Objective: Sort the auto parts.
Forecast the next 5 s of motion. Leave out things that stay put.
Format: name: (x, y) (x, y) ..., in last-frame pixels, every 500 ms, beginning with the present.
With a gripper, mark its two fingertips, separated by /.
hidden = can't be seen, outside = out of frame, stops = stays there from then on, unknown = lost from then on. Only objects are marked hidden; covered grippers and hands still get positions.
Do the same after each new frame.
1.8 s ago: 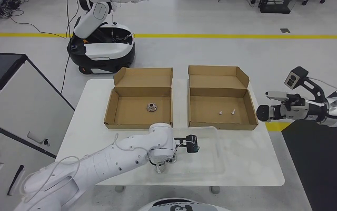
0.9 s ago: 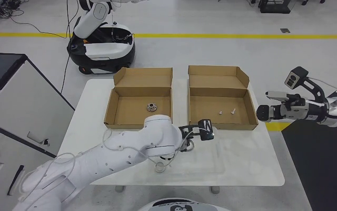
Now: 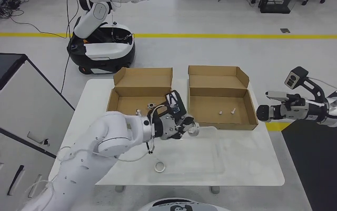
silver metal ring: (193, 129) (190, 127) (172, 117) (146, 115) (120, 114) (115, 115) (115, 117) (114, 117) (116, 116) (137, 104) (162, 84)
robot's left gripper: (193, 123)/(193, 123) (191, 120)/(191, 120) (176, 107)/(176, 108) (148, 102)/(148, 103) (138, 101)/(138, 102) (133, 106)/(133, 107) (126, 104)/(125, 105) (124, 105)/(123, 106) (124, 105)/(123, 106) (143, 98)/(143, 99) (163, 80)/(163, 80)

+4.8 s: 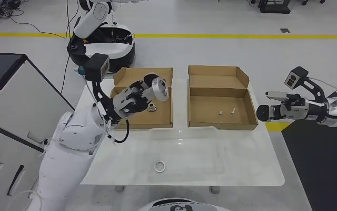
silver metal ring: (161, 89) (163, 76) (156, 85) (144, 98) (141, 108) (140, 111) (141, 112) (141, 113) hidden hidden hidden
robot's left gripper: (164, 82)/(164, 82) (161, 71)/(161, 72) (156, 83)/(157, 83) (141, 96)/(141, 96) (138, 106)/(138, 107) (137, 109)/(138, 109) (133, 108)/(141, 113) (127, 95)/(146, 107) (144, 91)/(164, 116) (163, 101)/(178, 132) (169, 115)/(178, 150)

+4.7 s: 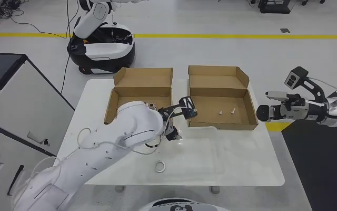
silver metal ring: (160, 167) (160, 167) (160, 167) (160, 167) (160, 167) (160, 167) (160, 166) (161, 163) (162, 163) (164, 159) (169, 154)
robot's left gripper: (168, 107)/(180, 141) (169, 122)/(176, 157) (165, 133)/(169, 168) (164, 137)/(166, 170) (162, 141)/(162, 169) (160, 146)/(161, 171) (159, 149)/(159, 168) (161, 147)/(162, 161) (162, 151)/(162, 162) (162, 152)/(162, 164) (161, 157)/(161, 159)

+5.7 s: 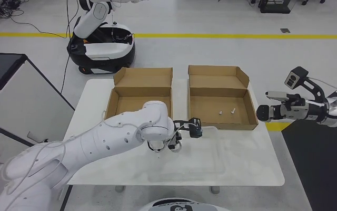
silver metal ring: (175, 147) (182, 134) (184, 127) (182, 124) (184, 120) (174, 112) (148, 119) (116, 121) (107, 114) (115, 104) (101, 107)
robot's left gripper: (175, 141)/(175, 142) (185, 127)/(185, 127) (184, 120)/(184, 121) (181, 118)/(181, 119) (184, 114)/(184, 114) (177, 104)/(177, 105) (155, 109)/(154, 109) (132, 107)/(132, 108) (106, 104)/(106, 105) (143, 92)/(143, 93) (97, 94)/(96, 95)

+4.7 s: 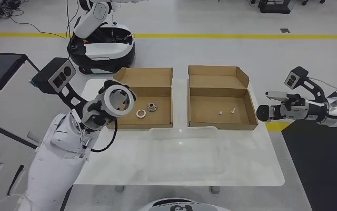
silver metal ring: (118, 101) (90, 111) (121, 112) (106, 114) (135, 101) (150, 86) (158, 76) (146, 84) hidden (129, 102) (127, 107)
robot's left gripper: (127, 88)/(127, 89) (103, 97)/(102, 98) (130, 100)/(130, 101) (118, 101)/(117, 102) (142, 90)/(141, 91) (164, 68)/(165, 68) (154, 79)/(155, 80) (138, 83)/(139, 83) (132, 95)/(133, 96) (127, 104)/(127, 104) (125, 108)/(125, 108)

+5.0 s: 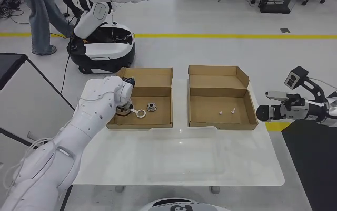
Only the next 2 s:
robot's left gripper: (125, 108)/(125, 108) (125, 111)/(126, 111) (117, 107)/(133, 112) (117, 98)/(144, 107) (141, 91)/(167, 104)

